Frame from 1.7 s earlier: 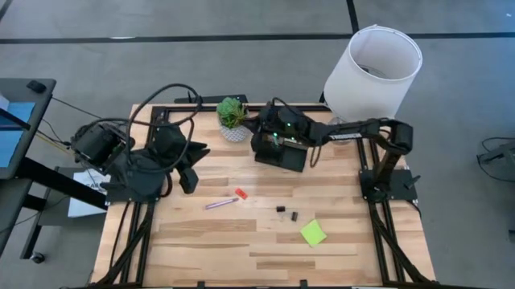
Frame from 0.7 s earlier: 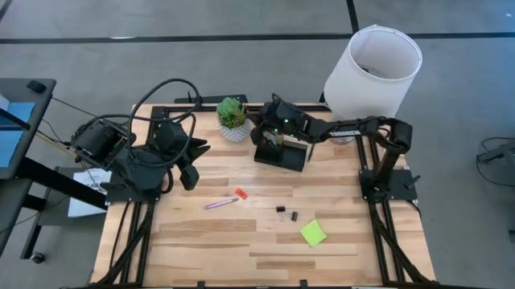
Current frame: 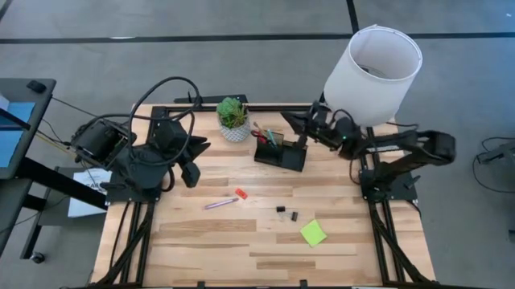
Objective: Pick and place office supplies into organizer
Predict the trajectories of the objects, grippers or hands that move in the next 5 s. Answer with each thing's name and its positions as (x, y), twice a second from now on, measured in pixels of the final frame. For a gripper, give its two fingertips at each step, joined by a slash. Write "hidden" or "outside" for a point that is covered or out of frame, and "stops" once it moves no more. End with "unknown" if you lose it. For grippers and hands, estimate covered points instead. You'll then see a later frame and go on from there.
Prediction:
robot's left gripper: (207, 139)/(209, 143) (215, 141)/(218, 144) (217, 146)/(219, 149) (217, 149)/(219, 152) (215, 149)/(218, 153) (206, 151)/(207, 155) (184, 160)/(185, 163) (200, 203)/(201, 206) (200, 201)/(202, 208) (206, 204)/(207, 211) (208, 204)/(209, 211)
robot's right gripper: (283, 112)/(283, 112) (262, 120)/(262, 120) (252, 122)/(252, 122) (251, 123)/(252, 120) (265, 120)/(265, 116) (295, 180)/(292, 175) (296, 186)/(294, 181) (282, 183)/(279, 179) stops

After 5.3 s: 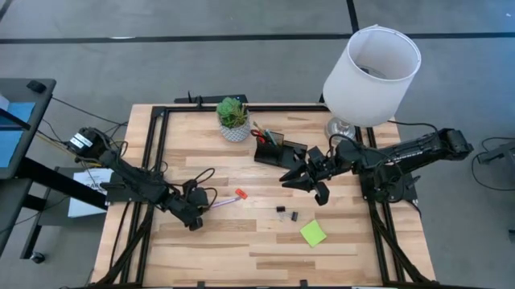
purple pen: (224, 202) (224, 201) (224, 200) (224, 200) (225, 200) (228, 197) (230, 194) hidden hidden hidden hidden
robot's left gripper: (206, 203)/(206, 207) (205, 206)/(205, 206) (205, 206)/(205, 206) (205, 206)/(205, 206) (208, 206)/(208, 206) (216, 202)/(218, 208) (227, 176)/(231, 186) (223, 153)/(227, 165) stops
robot's right gripper: (281, 185)/(279, 181) (261, 187)/(260, 183) (236, 205)/(233, 196) (231, 201)/(228, 193) (233, 199)/(233, 198) (233, 199)/(233, 197) (251, 184)/(251, 182) (302, 143)/(302, 142) (302, 127)/(302, 126) (291, 130)/(290, 129) (286, 129)/(284, 127)

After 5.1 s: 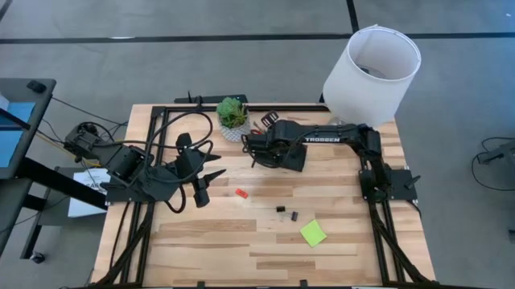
robot's left gripper: (221, 157)/(226, 168) (222, 160)/(226, 172) (219, 162)/(222, 174) (192, 152)/(195, 161) (228, 181)/(229, 187) (246, 194)/(243, 202) (250, 194)/(245, 203) (248, 196)/(243, 203) (248, 196)/(246, 200) (249, 195)/(248, 197) (280, 163)/(279, 165)
robot's right gripper: (286, 129)/(284, 127) (283, 135)/(279, 129) (275, 159)/(274, 150) (297, 189)/(296, 184) (333, 199)/(329, 193) (327, 204)/(323, 198) (319, 207)/(316, 201) (315, 209)/(311, 204) stops

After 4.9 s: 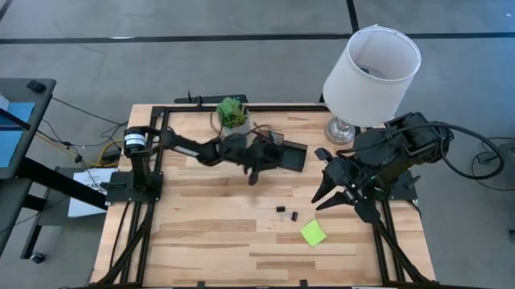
robot's left gripper: (276, 166)/(276, 168) (277, 153)/(277, 155) (276, 149)/(276, 156) (278, 156)/(278, 165) (285, 195)/(279, 203) (282, 208)/(274, 212) (287, 204)/(280, 206) (277, 194)/(270, 199) (279, 187)/(273, 194) (268, 197)/(259, 200) (270, 197)/(262, 200)
robot's right gripper: (316, 210)/(313, 204) (324, 224)/(320, 218) (328, 238)/(324, 233) (333, 245)/(328, 239) (341, 250)/(336, 244) (345, 259)/(339, 252) (343, 257)/(338, 251) (343, 257)/(338, 250) (343, 257)/(339, 251) (340, 262)/(335, 256) (341, 272)/(336, 265)

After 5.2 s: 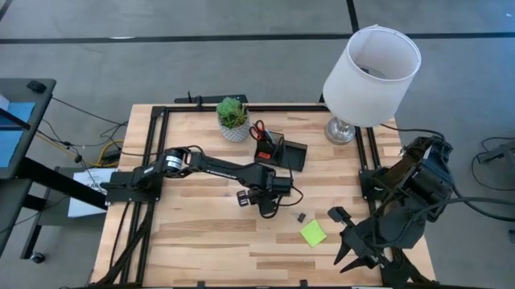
robot's left gripper: (268, 198)/(260, 200) (271, 197)/(263, 199) (267, 202)/(260, 207) (269, 202)/(263, 208) (268, 197)/(265, 200) (270, 194)/(270, 194) (271, 180)/(271, 180) (272, 181)/(270, 186) (273, 185)/(270, 192) (272, 194)/(269, 200) (272, 197)/(270, 202)
robot's right gripper: (341, 272)/(336, 266) (341, 272)/(336, 266) (342, 270)/(337, 264) (342, 270)/(337, 263) (342, 270)/(337, 263) (342, 270)/(337, 263) (342, 269)/(337, 263) (343, 267)/(338, 261) (340, 265)/(336, 259) (334, 251)/(332, 244) (335, 266)/(333, 259)

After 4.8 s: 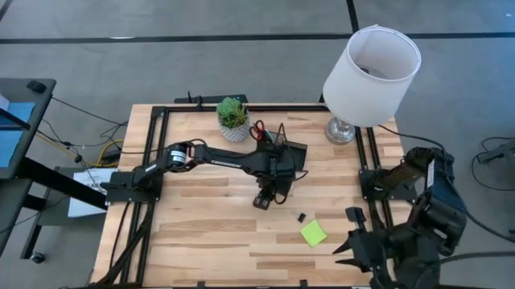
robot's left gripper: (273, 194)/(271, 200) (273, 195)/(270, 200) (271, 179)/(271, 181) (275, 148)/(275, 149) (272, 142)/(270, 147) (285, 184)/(283, 189) (302, 215)/(298, 221) (305, 216)/(299, 227) (306, 214)/(301, 225) (304, 211)/(302, 218) (299, 186)/(297, 193)
robot's right gripper: (334, 260)/(332, 253) (334, 266)/(332, 260) (334, 266)/(332, 259) (334, 266)/(332, 259) (334, 266)/(332, 259) (334, 266)/(332, 260) (334, 266)/(332, 260) (334, 269)/(332, 262) stops

